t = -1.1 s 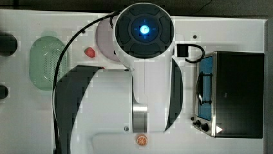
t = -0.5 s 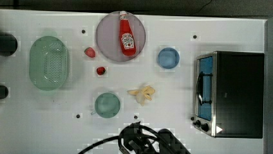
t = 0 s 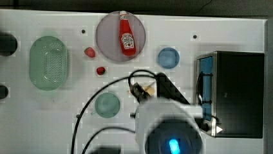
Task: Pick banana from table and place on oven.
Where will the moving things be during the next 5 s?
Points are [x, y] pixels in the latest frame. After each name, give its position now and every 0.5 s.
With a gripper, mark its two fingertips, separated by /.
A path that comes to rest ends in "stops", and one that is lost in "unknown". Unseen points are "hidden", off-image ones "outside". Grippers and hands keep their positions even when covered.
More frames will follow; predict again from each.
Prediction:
peeled yellow banana: [142, 94] [142, 94] [142, 94] [142, 93] [142, 91] [143, 87] [152, 83] [184, 95] [213, 96] [229, 92] [230, 92]
gripper: [159, 114]/[140, 92] [154, 102]/[140, 86] [151, 95]/[140, 81] [151, 97]/[141, 86] [145, 93]/[140, 88] [150, 88]/[145, 83] [161, 83]/[154, 73] [194, 100]/[188, 90] [227, 103]/[220, 95] [242, 94]/[235, 87] [249, 98]/[236, 86]

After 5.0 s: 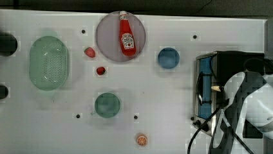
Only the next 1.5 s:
gripper: [248, 97]/[236, 86] [247, 106]/[229, 91] [258, 111]/[231, 92] [181, 114]/[151, 89]

